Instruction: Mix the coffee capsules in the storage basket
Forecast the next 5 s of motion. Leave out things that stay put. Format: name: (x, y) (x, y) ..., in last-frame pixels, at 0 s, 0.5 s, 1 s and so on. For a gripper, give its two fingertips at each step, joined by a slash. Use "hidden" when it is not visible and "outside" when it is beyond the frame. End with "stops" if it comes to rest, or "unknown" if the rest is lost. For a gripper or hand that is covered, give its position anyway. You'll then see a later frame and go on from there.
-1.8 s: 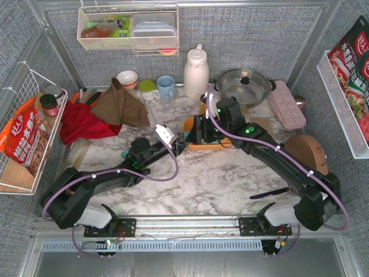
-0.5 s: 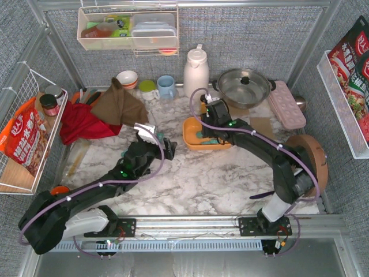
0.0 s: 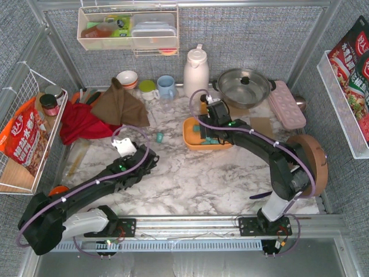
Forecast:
black coffee capsule: (148, 171) hidden hidden hidden hidden (184, 144) (185, 141) (184, 140) (184, 139) hidden hidden
robot's left gripper: (133, 170)/(150, 159) (136, 175)/(153, 166) (143, 171)/(155, 168) (147, 171)/(157, 169) (160, 149)/(169, 151) (181, 136)/(189, 144) (187, 134)/(193, 144) (187, 132)/(193, 142) (179, 128)/(193, 145) (153, 135)/(172, 140) (122, 160)/(140, 151)
robot's right gripper: (202, 133)/(215, 130) (200, 135)/(213, 132) (199, 135)/(213, 133) (199, 135)/(212, 133) (196, 132)/(209, 129) (188, 134)/(197, 131) (182, 140)/(189, 137) (182, 140)/(186, 139) (184, 136)/(187, 135) (202, 128)/(209, 127) (205, 133)/(218, 130)

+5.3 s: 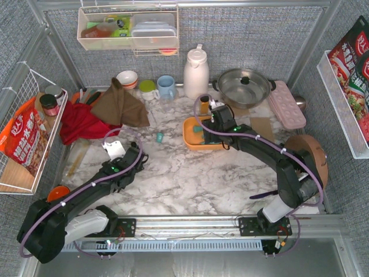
robot's left gripper: (118, 174)/(136, 163) (125, 171)/(141, 165) (127, 168)/(138, 165) (131, 163)/(140, 160) (155, 140)/(164, 141) (188, 136)/(194, 145) (193, 134)/(198, 144) (191, 128)/(202, 148) (167, 134)/(184, 145) (130, 156)/(150, 150) (117, 173)/(133, 163)
robot's right gripper: (205, 137)/(219, 135) (203, 137)/(216, 134) (203, 137)/(216, 134) (203, 137)/(216, 134) (198, 131)/(211, 128) (191, 135)/(201, 132) (188, 141)/(196, 138) (189, 140)/(193, 139) (203, 131)/(208, 130) (211, 130)/(223, 127) (211, 134)/(224, 131)

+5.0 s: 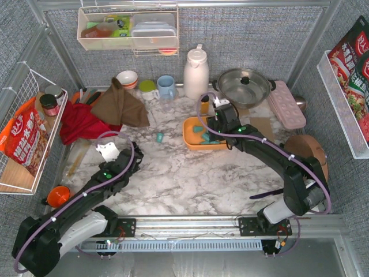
teal coffee capsule: hidden hidden hidden hidden hidden hidden (162, 140) (189, 138) (192, 140) (193, 140) hidden
robot's left gripper: (117, 173)/(133, 163) (114, 168)/(129, 159) (113, 167)/(126, 158) (121, 166)/(130, 161) (122, 165)/(129, 161) (126, 155)/(133, 152) (160, 141)/(167, 143) (188, 135)/(194, 141) (193, 134)/(199, 141) (188, 128)/(202, 145) (154, 141)/(173, 144)
robot's right gripper: (211, 134)/(224, 131) (209, 134)/(222, 132) (209, 134)/(222, 131) (209, 135)/(221, 131) (208, 135)/(221, 132) (207, 133)/(220, 130) (199, 134)/(211, 131) (193, 133)/(203, 131) (190, 135)/(196, 134) (193, 134)/(196, 133) (207, 128)/(213, 127)

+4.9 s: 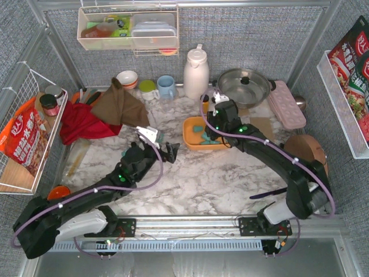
robot's left gripper: (160, 136)/(179, 143) (119, 168)/(136, 157) (104, 186)/(117, 169) (105, 182)/(120, 168) (107, 180)/(120, 169) (110, 179)/(120, 170) (110, 176)/(124, 165) (115, 176)/(129, 169) (119, 175)/(130, 170) (116, 168)/(133, 162) (119, 148)/(138, 150)
robot's right gripper: (206, 128)/(211, 128) (208, 129)/(221, 127) (210, 134)/(224, 131) (209, 134)/(223, 131) (209, 134)/(222, 131) (209, 135)/(222, 132) stops

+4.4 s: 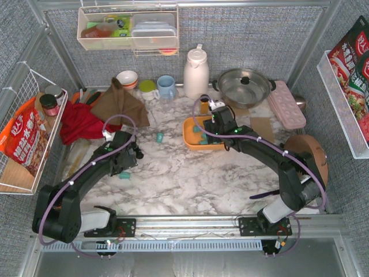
teal coffee capsule: (125, 175) hidden hidden hidden hidden hidden hidden hidden (170, 140) (182, 135) hidden
robot's left gripper: (115, 172)/(132, 165) (118, 146)/(137, 146) (115, 161)/(131, 170) (116, 171)/(128, 185) (122, 170)/(128, 185) (124, 171)/(126, 184) (124, 173)/(125, 181) (132, 150)/(135, 157) (163, 136)/(168, 144) (184, 127)/(188, 135) (189, 128)/(193, 136)
robot's right gripper: (209, 136)/(222, 133) (207, 137)/(220, 133) (207, 137)/(220, 133) (206, 138)/(219, 134) (206, 139)/(219, 135) (206, 139)/(219, 135) (206, 140)/(219, 136) (206, 139)/(218, 134) (200, 133)/(212, 130) (187, 134)/(197, 132) (185, 134)/(193, 131)

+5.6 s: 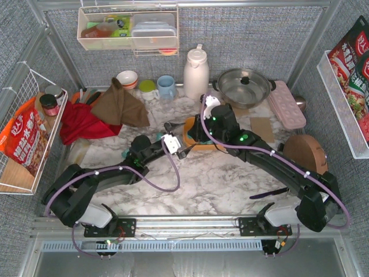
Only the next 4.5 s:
teal coffee capsule: (190, 135) hidden (212, 136) hidden hidden hidden hidden hidden hidden hidden
teal coffee capsule: (127, 152) hidden hidden hidden hidden hidden (126, 154) (125, 146) (161, 138) (192, 140)
robot's left gripper: (185, 124)/(196, 143) (157, 123)/(176, 135) (126, 139)/(147, 135) (115, 155)/(129, 149) (118, 156)/(131, 153) (122, 150)/(132, 148) (123, 153)/(131, 152) (124, 143)/(130, 142) (161, 137)/(166, 140) (194, 137)/(198, 143)
robot's right gripper: (189, 131)/(194, 130) (205, 127)/(210, 125) (211, 126)/(223, 124) (210, 135)/(222, 132) (210, 132)/(222, 130) (211, 135)/(223, 132) (211, 135)/(223, 132) (211, 136)/(222, 133) (204, 131)/(216, 128) (193, 136)/(204, 133)

